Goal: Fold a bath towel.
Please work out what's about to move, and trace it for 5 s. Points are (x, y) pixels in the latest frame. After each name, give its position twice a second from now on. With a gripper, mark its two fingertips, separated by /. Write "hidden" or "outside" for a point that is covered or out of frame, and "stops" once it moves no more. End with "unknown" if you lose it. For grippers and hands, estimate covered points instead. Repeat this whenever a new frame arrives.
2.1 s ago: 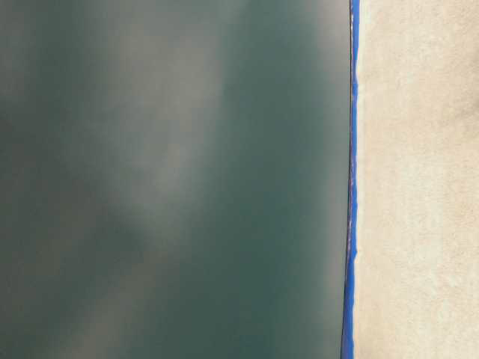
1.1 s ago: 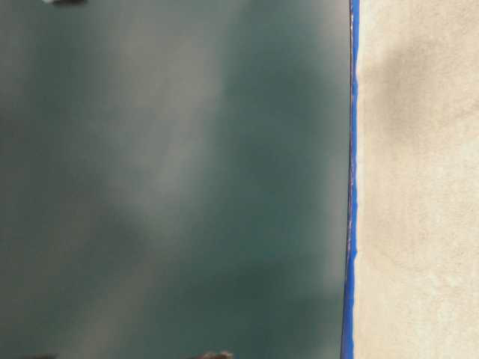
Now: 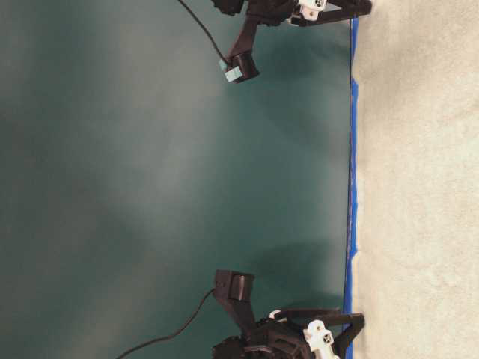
cream bath towel: (418, 180) (418, 180) (426, 180) (435, 180) (451, 206) (468, 240) (476, 261) (477, 266) stops
left gripper: (364, 319)/(342, 311) (364, 325)/(356, 322) outside outside outside outside outside outside outside outside outside

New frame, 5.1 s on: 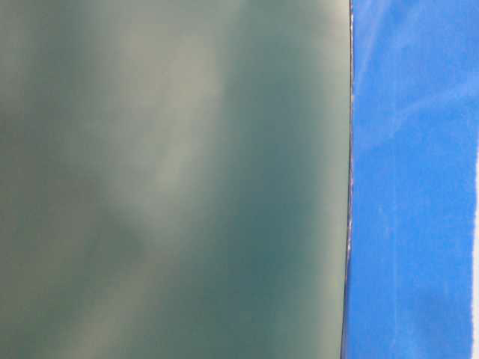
cream bath towel: (476, 266) (410, 212) (322, 186) (270, 187) (237, 186) (287, 186) (404, 164) (419, 153) (424, 150) stops
right gripper: outside outside outside outside outside outside (289, 47)/(286, 41) (305, 74)/(300, 69) outside outside outside

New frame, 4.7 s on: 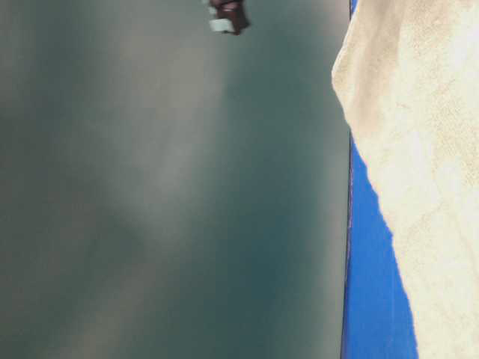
cream bath towel: (424, 150) (424, 150) (422, 155) (420, 160) (430, 187) (430, 187) (427, 187) stops
right gripper: outside outside outside (387, 70)/(384, 64) (459, 179)/(456, 173) (478, 200)/(474, 194) outside (316, 139)/(321, 130) (317, 137)/(322, 128) (322, 132)/(327, 123) (330, 118)/(336, 110)

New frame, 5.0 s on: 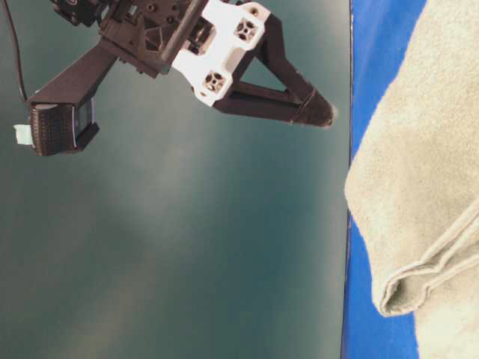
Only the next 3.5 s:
cream bath towel: (427, 187) (422, 197) (390, 191) (399, 187) (409, 183) (413, 181) stops
left gripper: outside (356, 318)/(341, 293) (330, 103)/(316, 89) (300, 108)/(277, 93) (270, 116)/(238, 100) outside outside outside
right gripper: (330, 122)/(335, 114) (338, 50)/(340, 44) outside outside outside outside outside outside

